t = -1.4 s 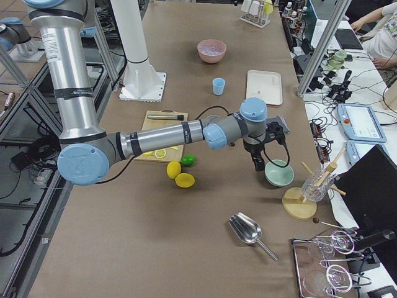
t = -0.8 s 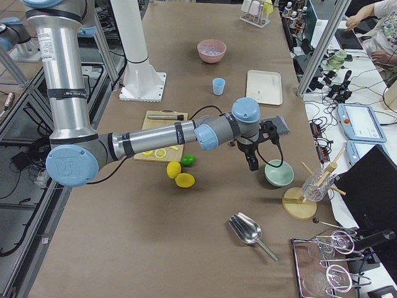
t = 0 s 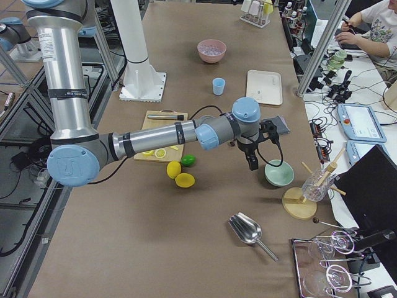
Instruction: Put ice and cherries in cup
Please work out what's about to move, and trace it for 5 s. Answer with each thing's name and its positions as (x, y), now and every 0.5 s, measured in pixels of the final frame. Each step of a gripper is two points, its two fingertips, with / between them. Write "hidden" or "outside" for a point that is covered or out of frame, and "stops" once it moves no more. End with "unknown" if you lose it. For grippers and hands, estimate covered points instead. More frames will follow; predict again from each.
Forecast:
robot's left gripper: (234, 3)/(233, 7) (228, 17)/(226, 21) (223, 36)/(220, 41) (217, 42)/(215, 48) (215, 45)/(213, 51) (214, 48)/(212, 55) (214, 49)/(212, 56) (213, 51)/(212, 57) (213, 53)/(211, 57) (212, 55)/(211, 56) (216, 49)/(215, 50)
robot's right gripper: (246, 150)/(252, 168) (246, 152)/(253, 170) (247, 152)/(254, 170) (247, 153)/(253, 171) (245, 154)/(251, 173) (244, 155)/(250, 173) (243, 155)/(249, 173) (241, 155)/(247, 173) stops

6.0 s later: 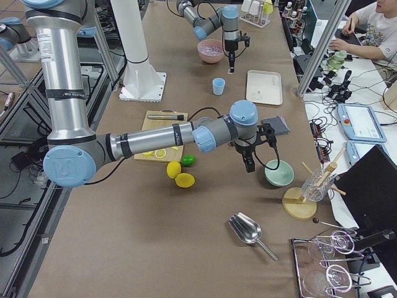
clear ice cube: (231, 72) (226, 77) (222, 81) hidden hidden hidden hidden hidden hidden hidden hidden
robot's left gripper: (232, 72)/(232, 74) (225, 79)/(225, 81) (224, 81)/(223, 83) (225, 72)/(224, 78) (224, 56)/(223, 60) (219, 50)/(219, 55) (219, 51)/(219, 56) (218, 49)/(219, 54) (216, 51)/(216, 55) (214, 53)/(215, 56) (214, 54)/(214, 56)

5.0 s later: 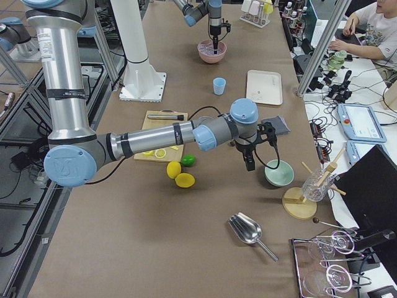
clear ice cube: (216, 53) (222, 53) (224, 58) (221, 72) (219, 79) hidden hidden hidden hidden hidden hidden
robot's left gripper: (214, 54)/(214, 56) (218, 49)/(218, 50) (224, 60)/(224, 62) (221, 73)/(221, 75) (218, 79)/(218, 81) (221, 71)/(221, 76) (218, 49)/(219, 54) (213, 44)/(214, 49) (212, 47)/(213, 52) (210, 51)/(211, 56) (209, 53)/(210, 57)

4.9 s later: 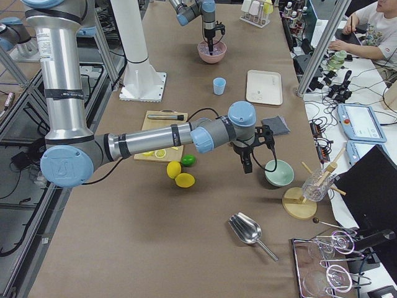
clear ice cube: (212, 53) (213, 52) (213, 51) (213, 50) (218, 57) (223, 63) (226, 68) hidden hidden hidden hidden
robot's left gripper: (209, 53)/(210, 57) (209, 54)/(209, 57) (209, 55)/(209, 57) (214, 49)/(214, 51) (225, 49)/(225, 51) (226, 62)/(226, 64) (221, 76)/(221, 77) (220, 78)/(220, 81) (226, 66)/(227, 73) (233, 47)/(234, 53) (236, 27)/(236, 33)
robot's right gripper: (242, 152)/(247, 171) (242, 152)/(247, 171) (243, 152)/(248, 171) (243, 151)/(248, 170) (243, 151)/(248, 170) (243, 151)/(248, 170) (243, 151)/(248, 170) (242, 151)/(248, 170) (243, 145)/(248, 163) (238, 131)/(240, 147) (227, 128)/(228, 142)

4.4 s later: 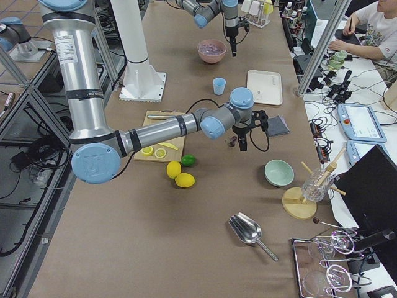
dark red cherries: (233, 142) (233, 142) (233, 142) (233, 142) (233, 142) (233, 141) (233, 141) (233, 141) (234, 139) (234, 130) (234, 120)
robot's left gripper: (231, 52)/(233, 59) (235, 31)/(236, 37) (236, 25)/(236, 31) stops
robot's right gripper: (240, 134)/(243, 150) (229, 128)/(231, 142) (227, 130)/(228, 143) (230, 130)/(231, 143) (231, 132)/(233, 144) (233, 135)/(235, 146) (234, 136)/(236, 145) (236, 137)/(237, 143) (237, 138)/(237, 140) (237, 135)/(238, 137) (240, 120)/(241, 121)

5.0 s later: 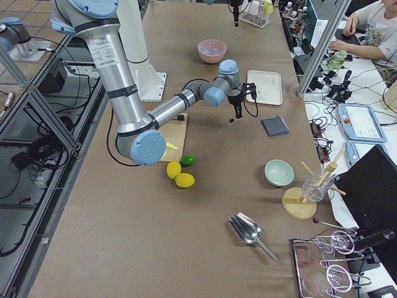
dark red cherries: (234, 119) (236, 91) (233, 76) (224, 72) (221, 73) (221, 75) (220, 77) (221, 79) (222, 81) hidden hidden
robot's left gripper: (235, 23)/(235, 29) (235, 23)/(235, 29) (234, 23)/(233, 28) (233, 23)/(233, 29) (232, 23)/(232, 29) (232, 23)/(231, 29) (231, 23)/(231, 29) (232, 23)/(231, 29) (232, 23)/(231, 29) (234, 17)/(233, 23) (237, 1)/(235, 7)
robot's right gripper: (241, 117)/(241, 118) (242, 91)/(242, 91) (238, 73)/(238, 74) (229, 70)/(229, 71) (224, 72)/(224, 73) (224, 74)/(224, 75) (226, 76)/(226, 76) (227, 76)/(227, 78) (230, 73)/(229, 81) (245, 76)/(244, 88) (260, 111)/(263, 127)

